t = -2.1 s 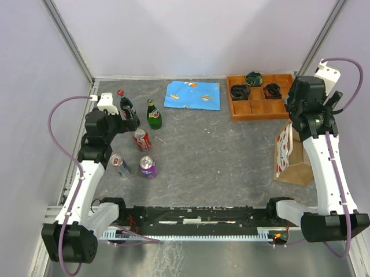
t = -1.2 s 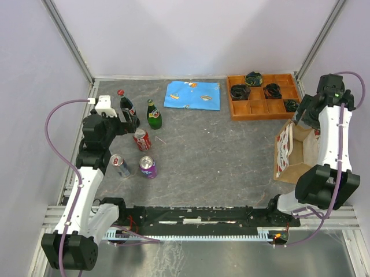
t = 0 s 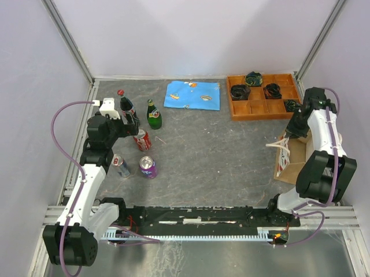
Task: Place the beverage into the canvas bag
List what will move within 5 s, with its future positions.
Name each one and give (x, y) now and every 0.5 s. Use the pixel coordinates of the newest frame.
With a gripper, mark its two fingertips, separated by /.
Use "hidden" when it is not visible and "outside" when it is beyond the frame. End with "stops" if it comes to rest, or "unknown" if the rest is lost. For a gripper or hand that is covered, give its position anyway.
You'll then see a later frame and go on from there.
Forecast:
brown canvas bag: (296, 155) (274, 148) (240, 149) (213, 151) (202, 155) (205, 160) stops
robot's left gripper: (119, 120)/(138, 120) (119, 120)/(138, 120) (120, 120)/(139, 120) (118, 120)/(137, 120) (117, 120)/(137, 120) (118, 122)/(137, 122) (118, 123)/(137, 123) (119, 121)/(138, 122) (120, 118)/(139, 118) (117, 105)/(137, 104) (108, 112)/(128, 110)
robot's right gripper: (287, 137)/(287, 137) (258, 130)/(258, 130) (222, 129)/(222, 129) (196, 135)/(196, 135) (187, 137)/(187, 137) (189, 146)/(189, 146) (183, 138)/(191, 140) (183, 128)/(195, 128) (200, 128)/(211, 127) (211, 132)/(223, 131) (197, 123)/(213, 122)

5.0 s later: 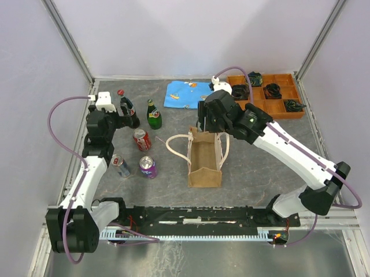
cola bottle with red cap: (129, 110) (129, 110) (128, 110) (127, 110) (130, 111) (131, 100) (139, 82) (171, 93) (192, 108) (206, 131) (209, 136)
robot's left gripper: (108, 111)/(128, 110) (112, 106)/(131, 105) (114, 99)/(132, 99) (119, 97)/(128, 97) (122, 99)/(131, 99) (121, 84)/(130, 84) (131, 65)/(140, 67) (166, 70)/(174, 75) (194, 87)/(200, 94) (212, 113)/(217, 120) (214, 123)/(219, 129)
robot's right gripper: (198, 124)/(214, 123) (196, 120)/(213, 118) (200, 118)/(217, 117) (203, 117)/(220, 117) (203, 117)/(220, 116) (203, 119)/(220, 119) (205, 117)/(227, 117) (212, 115)/(234, 116) (232, 111)/(255, 115) (241, 112)/(264, 119) (244, 114)/(268, 121)

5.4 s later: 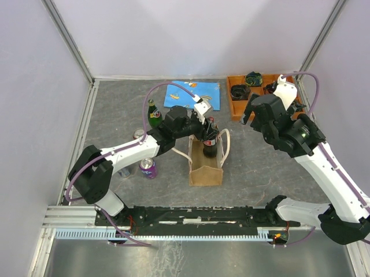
robot's left gripper: (214, 124)/(219, 131) (217, 124)/(222, 132) (215, 125)/(219, 133) (215, 123)/(220, 131) (216, 121)/(221, 129) (215, 108)/(226, 124) (201, 93)/(216, 107) (145, 86)/(163, 89) (144, 105)/(162, 108) (149, 104)/(159, 105) (154, 102)/(161, 103)
robot's right gripper: (246, 114)/(270, 121) (249, 114)/(272, 122) (249, 116)/(272, 124) (249, 115)/(272, 124) (249, 115)/(272, 124) (247, 116)/(270, 124) (246, 117)/(268, 125) (243, 119)/(265, 127) (240, 119)/(261, 127) stops

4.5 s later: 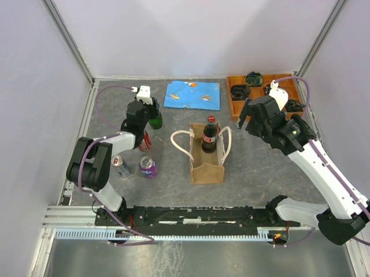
green glass bottle: (154, 115) (158, 111) (164, 103) (176, 107) (192, 119) (197, 138) (198, 144) stops
robot's left gripper: (150, 103)/(158, 104) (155, 102)/(162, 103) (160, 83)/(167, 86) (177, 87)/(183, 91) (195, 99)/(200, 105) (201, 121)/(206, 126) (201, 128)/(206, 133) (201, 131)/(206, 137) stops

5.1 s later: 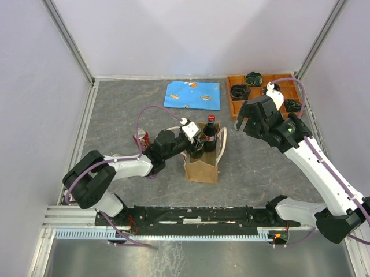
red cola can: (142, 140) (142, 140) (142, 140) (142, 140) (142, 140) (142, 140) (142, 140) (142, 140) (143, 136) (162, 90) (209, 116)
robot's left gripper: (200, 132)/(205, 138) (199, 130)/(207, 138) (196, 128)/(208, 141) (195, 113)/(209, 128) (141, 82)/(161, 85) (137, 115)/(156, 117) (133, 126)/(152, 128) (134, 136)/(151, 138) (136, 133)/(149, 135) (150, 84)/(163, 87) (203, 108)/(210, 123)
robot's right gripper: (237, 124)/(258, 131) (237, 124)/(259, 131) (237, 124)/(258, 131) (235, 125)/(256, 132) (234, 127)/(255, 133) (232, 127)/(253, 133) (232, 128)/(253, 135) (233, 130)/(254, 137) (236, 134)/(256, 140) stops

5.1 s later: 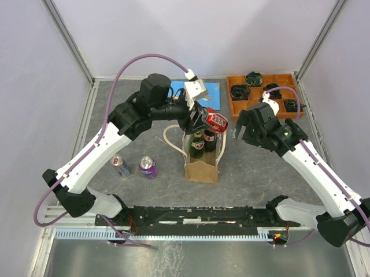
red cola can: (214, 120) (213, 141) (208, 148) (210, 151) (210, 155) stops
robot's left gripper: (203, 109)/(210, 124) (207, 129)/(211, 145) (204, 137)/(207, 152) (207, 140)/(211, 153) (208, 143)/(212, 157) (209, 145)/(212, 158) (211, 143)/(215, 157) (210, 142)/(215, 156) (213, 136)/(220, 153) (214, 133)/(221, 152) (202, 119)/(212, 137)
robot's right gripper: (234, 134)/(255, 140) (236, 134)/(257, 140) (238, 135)/(259, 141) (240, 135)/(261, 142) (242, 136)/(263, 143) (243, 136)/(264, 143) (242, 136)/(264, 143) (242, 136)/(263, 143) (242, 136)/(263, 144) (240, 136)/(261, 143) (236, 135)/(256, 142)

